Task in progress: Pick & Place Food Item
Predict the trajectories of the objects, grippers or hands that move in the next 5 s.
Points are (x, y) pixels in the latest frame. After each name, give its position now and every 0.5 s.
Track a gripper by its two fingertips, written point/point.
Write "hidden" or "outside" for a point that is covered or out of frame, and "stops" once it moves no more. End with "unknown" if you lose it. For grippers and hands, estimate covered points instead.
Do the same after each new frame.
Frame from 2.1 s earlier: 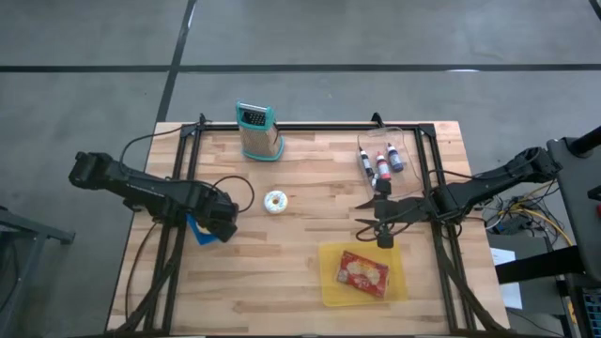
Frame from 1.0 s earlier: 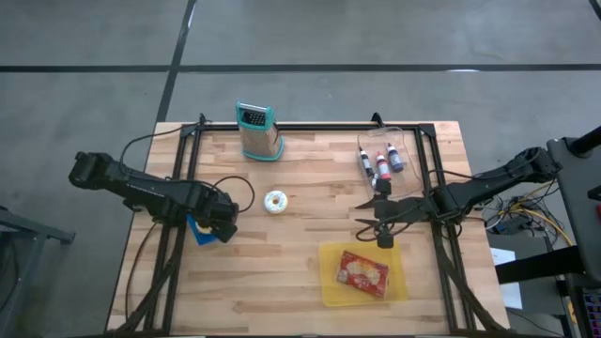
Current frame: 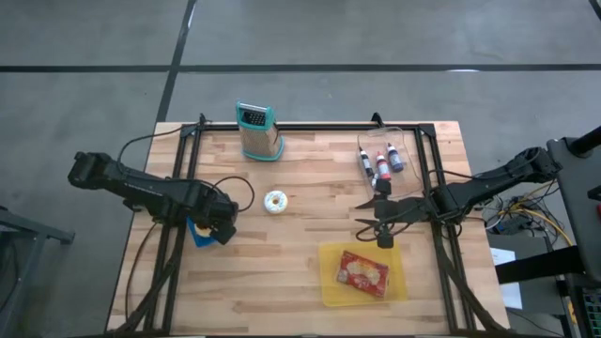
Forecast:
robot's left gripper: (209, 226)/(219, 233) (211, 218)/(221, 225) (217, 212)/(227, 220) (228, 202)/(238, 210) (246, 194)/(253, 203) (259, 191)/(266, 201) (273, 193)/(279, 203) (278, 196)/(284, 206) (278, 198)/(285, 208) (278, 200)/(285, 210) (275, 202)/(282, 211)

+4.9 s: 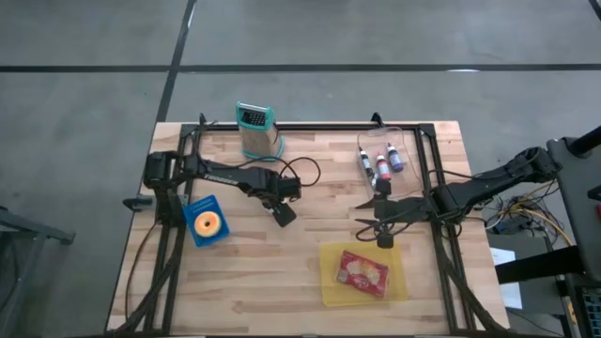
robot's left gripper: (275, 202)/(282, 211) (276, 202)/(282, 211) (278, 204)/(282, 209) (279, 205)/(281, 208) (276, 203)/(279, 206) (271, 200)/(274, 203) (257, 202)/(259, 205) (239, 208)/(242, 212) (228, 211)/(232, 214) (217, 212)/(220, 214) (209, 222)/(213, 224)

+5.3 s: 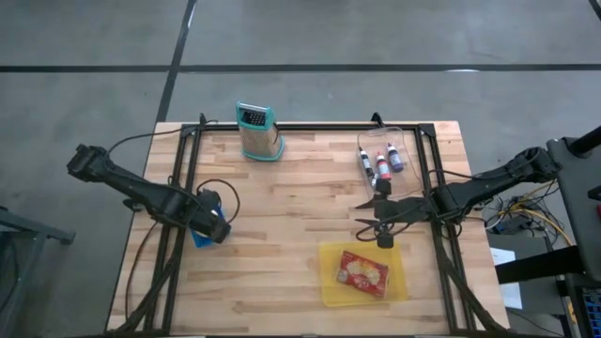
robot's left gripper: (210, 223)/(213, 225) (210, 224)/(213, 226) (210, 225)/(213, 227) (209, 224)/(216, 228) (208, 223)/(218, 230) (209, 224)/(219, 230) (211, 218)/(221, 224) (227, 198)/(236, 206) (265, 182)/(271, 195) (265, 177)/(272, 191) (254, 172)/(261, 185)

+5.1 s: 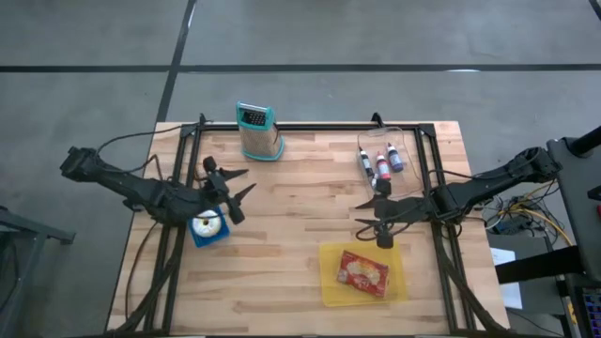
robot's left gripper: (249, 171)/(256, 184) (241, 169)/(247, 182) (241, 169)/(248, 182) (246, 177)/(249, 186) (245, 183)/(245, 183) (235, 179)/(235, 179) (229, 177)/(229, 177) (222, 174)/(222, 175) (227, 179)/(228, 179) (230, 179)/(230, 179) (231, 182)/(231, 182)
robot's right gripper: (355, 219)/(355, 210) (351, 218)/(351, 209) (349, 217)/(350, 207) (348, 217)/(348, 207) (348, 217)/(348, 208) (348, 214)/(348, 212) (361, 205)/(361, 205) (372, 204)/(372, 204) (381, 201)/(381, 201) stops

